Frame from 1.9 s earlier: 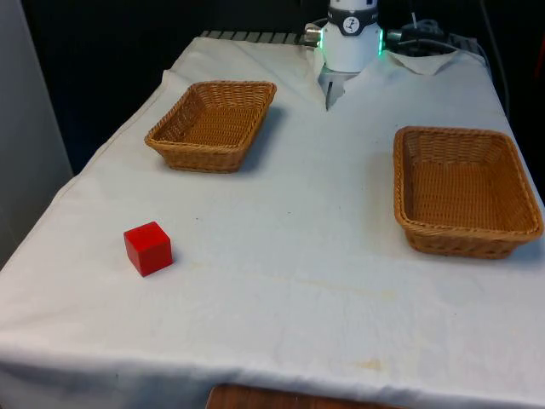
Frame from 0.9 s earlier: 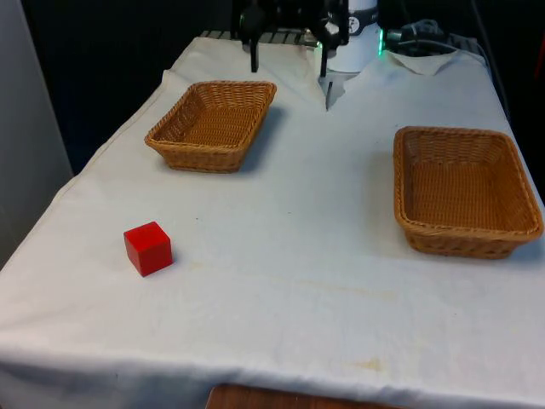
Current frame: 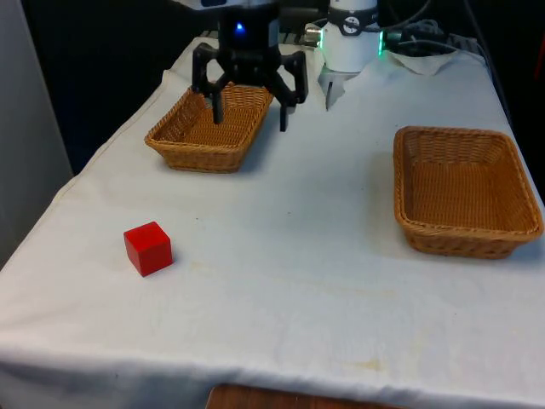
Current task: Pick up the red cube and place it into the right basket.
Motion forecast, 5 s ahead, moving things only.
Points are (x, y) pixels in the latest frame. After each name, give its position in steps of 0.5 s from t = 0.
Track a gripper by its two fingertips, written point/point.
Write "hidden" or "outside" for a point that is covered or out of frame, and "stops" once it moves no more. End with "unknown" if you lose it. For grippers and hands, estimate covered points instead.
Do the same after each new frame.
black gripper: (218, 123)/(283, 130) (202, 133)/(264, 142) (192, 157)/(252, 165) (178, 173)/(236, 185) (170, 182)/(224, 199) (158, 195)/(211, 218) (146, 205)/(198, 234) (142, 219)/(188, 250) (140, 231)/(181, 263) (130, 230)/(172, 261) (127, 231)/(168, 260)

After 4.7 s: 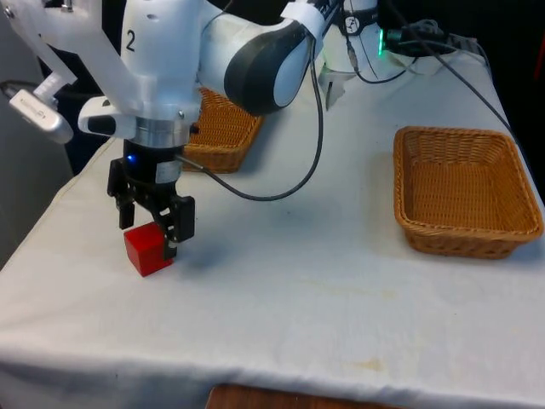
red cube: (148, 249) (148, 249) (144, 248) (138, 222) (132, 196) (137, 180) (144, 164) (148, 138) (160, 124) (175, 126) (190, 127)
black gripper: (126, 228)/(169, 258) (127, 233)/(167, 262) (132, 239)/(156, 261) (125, 211)/(151, 235) (118, 184)/(146, 210) (123, 169)/(152, 194) (128, 153)/(159, 179) (131, 127)/(165, 151) (142, 112)/(178, 135) (157, 115)/(194, 137) (171, 115)/(208, 137)

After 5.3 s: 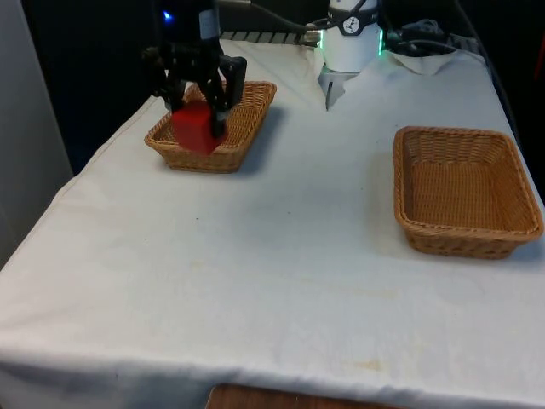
red cube: (198, 128) (201, 118) (198, 72) (198, 38) (209, 45) (212, 56) (215, 67) (217, 80) (219, 94) (223, 107) (224, 114)
black gripper: (180, 115)/(217, 136) (181, 106)/(220, 125) (178, 60)/(217, 79) (177, 27)/(219, 44) (189, 36)/(229, 52) (192, 46)/(231, 63) (194, 57)/(233, 74) (197, 70)/(235, 86) (201, 84)/(237, 100) (205, 98)/(239, 113) (207, 105)/(239, 119)

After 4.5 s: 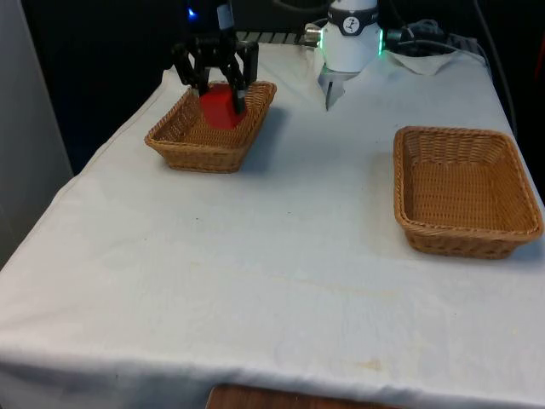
red cube: (223, 107) (224, 114) (221, 112) (218, 110) (221, 112) (223, 119) stops
black gripper: (205, 98)/(239, 113) (207, 105)/(239, 119) (205, 103)/(236, 117) (203, 102)/(232, 115) (207, 104)/(233, 116) (204, 107)/(242, 112) (193, 102)/(234, 107) (189, 98)/(233, 102) (196, 95)/(243, 98) (205, 92)/(255, 92) (212, 89)/(265, 88)

